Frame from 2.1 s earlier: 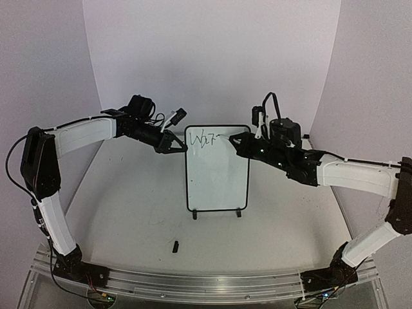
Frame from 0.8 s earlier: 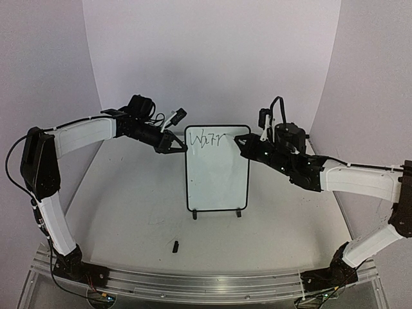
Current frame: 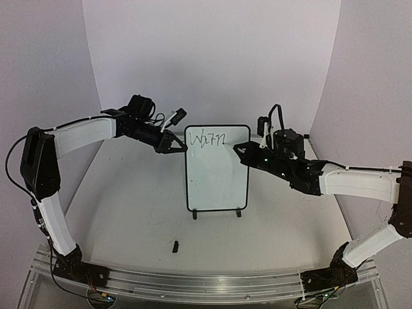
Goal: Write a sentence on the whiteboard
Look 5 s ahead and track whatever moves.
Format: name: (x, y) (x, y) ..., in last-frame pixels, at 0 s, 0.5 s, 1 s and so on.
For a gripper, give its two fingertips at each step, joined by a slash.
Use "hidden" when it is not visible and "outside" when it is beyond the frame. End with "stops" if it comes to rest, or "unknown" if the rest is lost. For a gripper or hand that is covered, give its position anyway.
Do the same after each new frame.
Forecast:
white marker pen: (236, 148) (237, 143) (244, 140) (242, 146) (245, 143) (247, 141) (250, 142) (249, 143) (249, 143) (248, 144) (250, 140)
right gripper: (233, 149)/(234, 145) (234, 143)/(236, 141) (241, 141)/(242, 138) (240, 147)/(241, 144) (242, 143)/(243, 140) (245, 141)/(246, 138) (247, 142)/(248, 139) (247, 143)/(248, 140) (246, 143)/(248, 140) (246, 144)/(247, 141) (248, 140)/(249, 137)

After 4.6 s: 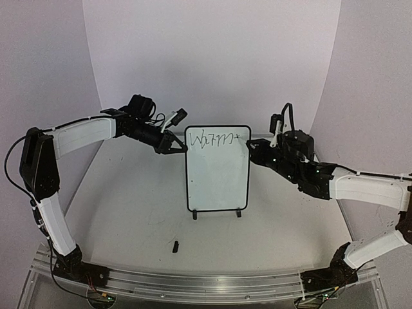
white marker pen: (248, 144) (251, 140) (254, 136) (253, 136) (254, 139) (253, 149) (255, 143) (258, 142) (259, 144) (260, 148) (259, 151)
right gripper: (246, 144)/(247, 141) (249, 140)/(250, 137) (251, 136)/(252, 133) (251, 136)/(252, 133) (252, 139)/(253, 137) (251, 150)/(252, 146) (253, 143)/(254, 140) (256, 142)/(257, 139) (256, 144)/(257, 141) (256, 147)/(258, 144) (255, 151)/(256, 148)

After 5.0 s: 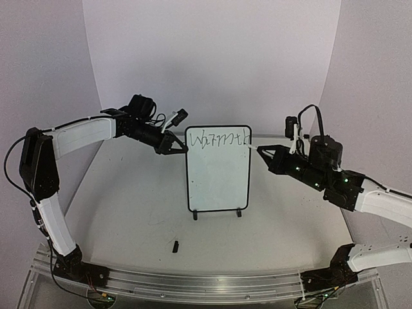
white marker pen: (261, 151) (229, 162) (206, 169) (201, 166) (201, 168) (202, 167) (200, 164) stops
right gripper: (257, 150)/(258, 147) (225, 162)/(226, 160) (203, 170)/(204, 167) (198, 166)/(199, 164) (198, 169)/(199, 166) (198, 168)/(199, 165) (197, 165)/(198, 162) stops

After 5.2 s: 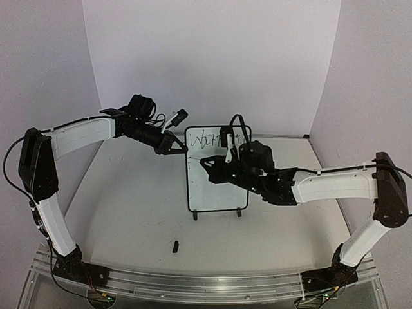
white marker pen: (203, 162) (204, 165) (204, 166) (203, 169) (203, 170) (203, 168) (206, 166) (209, 168) (212, 169) (217, 166) (220, 166)
right gripper: (200, 162)/(201, 160) (202, 166)/(203, 163) (201, 167)/(202, 164) (201, 170)/(202, 167) (201, 171)/(202, 168) (201, 168)/(202, 166) (204, 167)/(205, 164) (206, 169)/(208, 166) (209, 169)/(210, 166) (214, 166)/(215, 163) (217, 167)/(218, 164)

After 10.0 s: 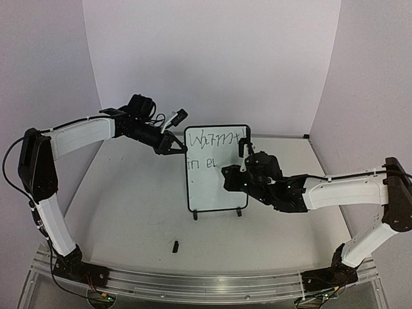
white marker pen: (223, 170) (224, 171) (227, 167) (229, 162) (228, 166) (229, 167) (230, 164) (229, 165) (228, 168) (230, 168) (233, 165)
right gripper: (221, 171)/(222, 168) (222, 172)/(223, 168) (224, 168)/(225, 164) (227, 163)/(228, 160) (226, 166)/(227, 164) (227, 168)/(228, 165) (228, 165)/(229, 162) (227, 165)/(228, 162) (226, 169)/(227, 166) (228, 169)/(229, 167) (231, 165)/(232, 162)

